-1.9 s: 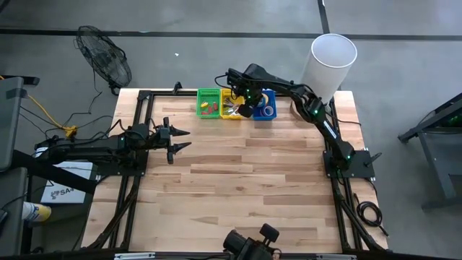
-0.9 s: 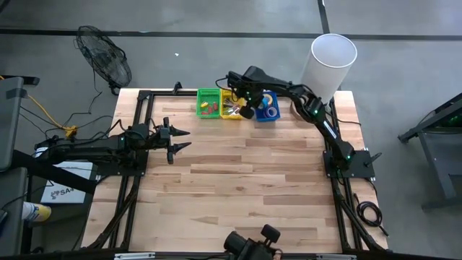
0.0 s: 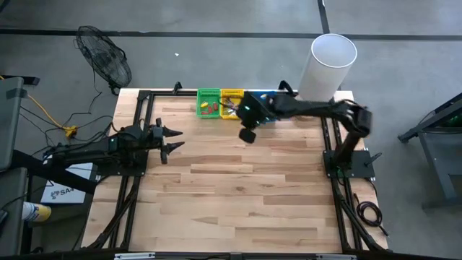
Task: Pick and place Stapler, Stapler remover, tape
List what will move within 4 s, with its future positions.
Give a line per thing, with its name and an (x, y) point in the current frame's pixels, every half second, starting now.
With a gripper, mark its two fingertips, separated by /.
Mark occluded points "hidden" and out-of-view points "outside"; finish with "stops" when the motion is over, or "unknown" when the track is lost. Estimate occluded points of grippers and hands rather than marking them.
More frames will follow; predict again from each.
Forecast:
robot's right gripper: (241, 121)/(241, 121) (253, 138)/(253, 138) (276, 139)/(276, 139) (284, 141)/(284, 141) (285, 145)/(285, 145) (285, 149)/(285, 149) stops

